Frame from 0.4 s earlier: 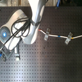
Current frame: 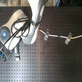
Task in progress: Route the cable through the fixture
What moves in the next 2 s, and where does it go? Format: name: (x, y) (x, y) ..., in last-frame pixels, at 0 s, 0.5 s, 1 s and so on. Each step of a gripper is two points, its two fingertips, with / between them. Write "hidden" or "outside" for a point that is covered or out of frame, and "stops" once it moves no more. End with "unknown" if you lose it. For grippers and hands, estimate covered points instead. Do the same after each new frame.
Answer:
robot's right gripper: (21, 38)/(22, 37) (21, 38)/(22, 38) (21, 36)/(21, 35) (20, 34)/(20, 33) (19, 33)/(19, 32)

